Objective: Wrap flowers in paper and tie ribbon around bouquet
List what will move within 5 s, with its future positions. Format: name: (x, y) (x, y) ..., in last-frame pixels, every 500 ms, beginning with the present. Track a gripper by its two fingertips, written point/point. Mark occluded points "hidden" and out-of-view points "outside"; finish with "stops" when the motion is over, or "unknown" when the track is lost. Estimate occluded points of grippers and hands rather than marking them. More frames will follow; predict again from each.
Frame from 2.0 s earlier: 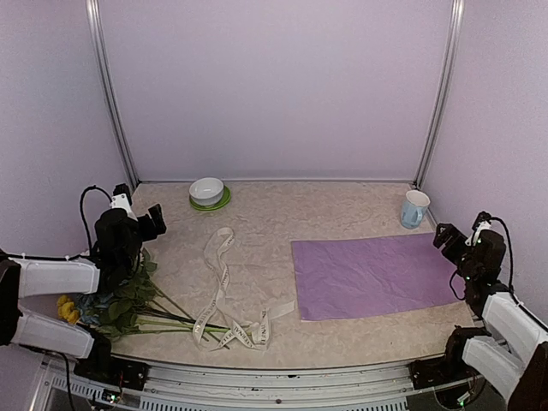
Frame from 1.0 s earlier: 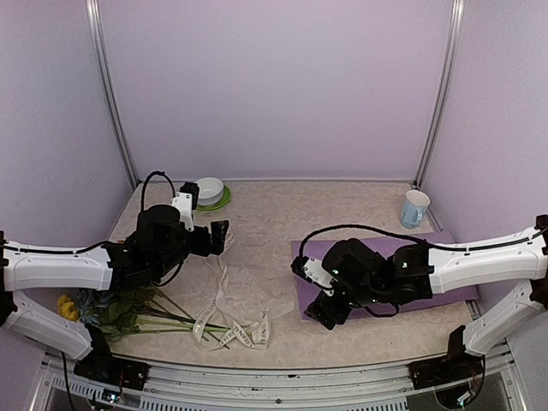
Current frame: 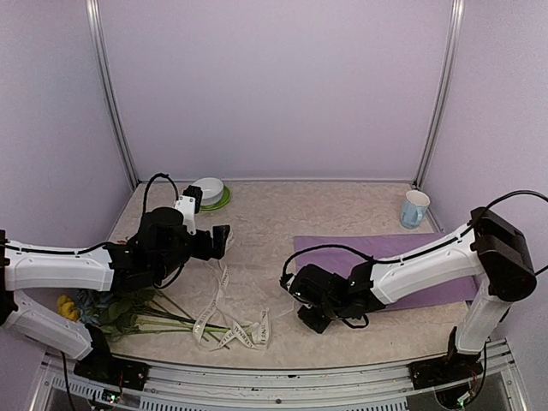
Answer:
pink and purple wrapping paper: (380, 273) (381, 269) (382, 265) (382, 265) (382, 265) (382, 265) (382, 265) (376, 264) (331, 257) (310, 220) (346, 191)
robot's left gripper: (194, 221)/(228, 228) (202, 225)/(235, 235) (210, 228)/(241, 241) (229, 236)/(255, 248) (273, 267)/(290, 286) (249, 256)/(270, 269) (248, 256)/(269, 269) (248, 254)/(270, 267) (238, 228)/(267, 242) (194, 198)/(226, 209) (198, 214)/(222, 228)
robot's right gripper: (304, 315)/(313, 305) (305, 305)/(313, 296) (305, 297)/(306, 296) (313, 280)/(314, 279) (303, 290)/(318, 275) (288, 293)/(302, 276) (296, 292)/(308, 277) (306, 281)/(306, 281) (301, 202)/(301, 202) (334, 117)/(334, 117) (362, 51)/(362, 51)

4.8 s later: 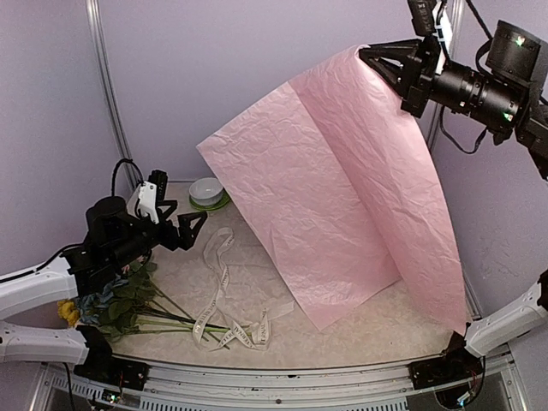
pink and purple wrapping paper: (342, 188) (353, 197) (308, 226) (290, 236) (279, 247) (266, 256) (233, 229) (226, 225) (221, 224) (221, 223) (233, 177)
cream printed ribbon: (231, 301) (231, 301) (231, 301) (231, 301) (231, 301) (234, 304) (239, 308) stops
robot's left gripper: (178, 203)/(206, 214) (222, 206)/(245, 221) (211, 147)/(241, 183) (233, 151)/(258, 199) (231, 129)/(249, 182) (249, 189)/(250, 192) (213, 148)/(213, 148) (183, 159)/(183, 159) (177, 163)/(177, 163) (177, 164)/(177, 164) (175, 131)/(175, 131)
robot's right gripper: (362, 52)/(362, 52) (354, 65)/(354, 65) (301, 129)/(301, 128) (297, 151)/(297, 151) (285, 169)/(284, 169) (279, 174)/(278, 173) (344, 174)/(351, 141) (348, 201)/(354, 183) (319, 235)/(321, 222) (317, 236)/(317, 236) (336, 177)/(336, 177)

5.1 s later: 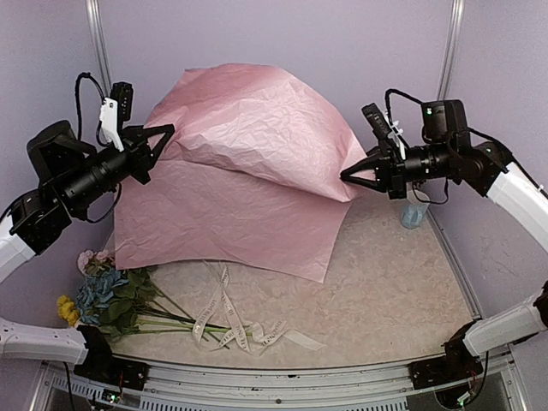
pink and purple wrapping paper: (235, 171) (253, 161) (269, 197) (284, 233) (287, 248) (279, 248) (275, 250) (279, 257) (282, 259) stops
cream printed ribbon: (241, 310) (241, 310) (241, 310) (241, 310) (241, 310) (241, 310) (241, 313) (241, 324) (241, 331) stops
robot's left gripper: (172, 127)/(172, 127) (178, 96)/(178, 96) (231, 152)/(231, 152) (240, 192)/(240, 192) (239, 190)/(239, 190) (249, 195)/(249, 195) (261, 190)/(261, 190) (276, 202)/(280, 205) (260, 161)/(288, 173) (196, 186)/(221, 187) (183, 289)/(195, 284)
robot's right gripper: (342, 175)/(342, 175) (367, 132)/(367, 132) (357, 158)/(358, 158) (369, 164)/(388, 166) (373, 207)/(396, 201) (359, 285)/(382, 278) (314, 318)/(332, 308) (320, 329)/(340, 318) (332, 270)/(353, 266) (342, 256)/(363, 252) (325, 264)/(345, 256)

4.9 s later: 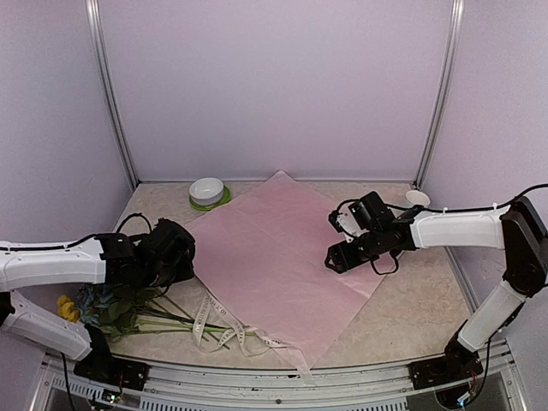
cream printed ribbon: (241, 331) (241, 331) (241, 331) (234, 322) (221, 306) (228, 319) stops
pink rose stem with reddish bud: (156, 287) (156, 287) (157, 286) (153, 259) (138, 195) (149, 163) (227, 152) (247, 146) (288, 186) (295, 222) (295, 225)
blue flower bunch: (133, 305) (133, 305) (132, 305) (129, 299) (125, 289) (124, 305) stops
robot's left gripper: (178, 268)/(191, 264) (167, 292)/(180, 284) (155, 295)/(164, 290) (158, 284)/(159, 283) (136, 200)/(137, 200) (141, 171)/(142, 171) (233, 166)/(233, 166) (225, 174)/(246, 170) (163, 231)/(194, 215) (146, 256)/(177, 239) (158, 307)/(190, 291)
robot's right gripper: (327, 263)/(346, 255) (326, 269)/(346, 260) (326, 271)/(345, 262) (326, 273)/(346, 263) (325, 270)/(345, 260) (308, 254)/(324, 239) (237, 229)/(238, 207) (239, 222)/(240, 221) (293, 232)/(293, 232) (297, 242)/(308, 241) (301, 239)/(314, 236)

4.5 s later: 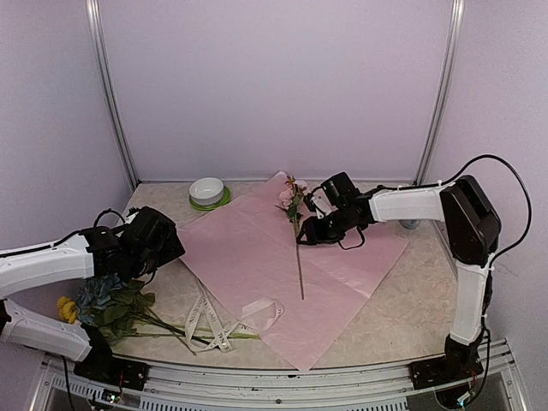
blue flower bunch: (124, 305) (124, 307) (125, 309) (125, 312) (132, 305) (139, 298) (147, 270) (154, 205) (163, 183) (175, 177) (217, 164)
pink rose stem with green bud: (132, 292) (132, 293) (132, 295) (132, 296) (138, 289) (145, 281) (149, 276) stops
robot's left gripper: (145, 258)/(176, 241) (159, 308)/(191, 292) (144, 314)/(162, 298) (152, 306)/(175, 289) (138, 327)/(156, 314) (150, 319)/(154, 316) (146, 292)/(146, 292) (156, 241)/(156, 241) (198, 226)/(198, 226) (197, 223)/(197, 223) (184, 222)/(228, 215)
robot's right gripper: (298, 241)/(310, 240) (302, 240)/(314, 237) (304, 244)/(316, 240) (303, 244)/(316, 240) (304, 246)/(316, 242) (304, 247)/(316, 243) (303, 248)/(316, 244) (276, 251)/(287, 241) (229, 250)/(222, 226) (204, 274)/(201, 265) (245, 232)/(246, 232)

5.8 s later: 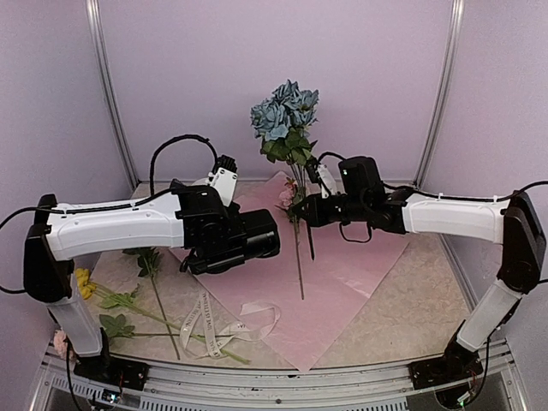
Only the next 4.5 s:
cream printed ribbon: (225, 326) (225, 326) (225, 326) (225, 326) (225, 326) (225, 326) (225, 326) (224, 325) (218, 321) (210, 330)
blue flower bunch: (291, 147) (284, 222) (272, 227) stops
pink rose stem with green bud: (150, 276) (150, 276) (150, 276) (150, 276) (150, 276) (150, 276) (150, 275) (150, 273) (135, 249) (127, 178)
yellow flower stem: (146, 314) (146, 314) (146, 314) (146, 314) (146, 314) (146, 314) (146, 312) (147, 310) (142, 303) (144, 313)
robot's left gripper: (174, 184)/(214, 198) (182, 193)/(204, 222) (169, 159)/(205, 180) (138, 157)/(180, 138) (139, 169)/(165, 155) (132, 268)/(151, 259) (146, 281)/(160, 275) (147, 277)/(162, 270) (140, 256)/(141, 255) (127, 186)/(129, 186)
robot's right gripper: (294, 209)/(296, 209) (296, 245)/(305, 244) (294, 244)/(309, 242) (294, 234)/(310, 231) (294, 234)/(310, 231) (296, 238)/(312, 235) (297, 240)/(312, 236) stops

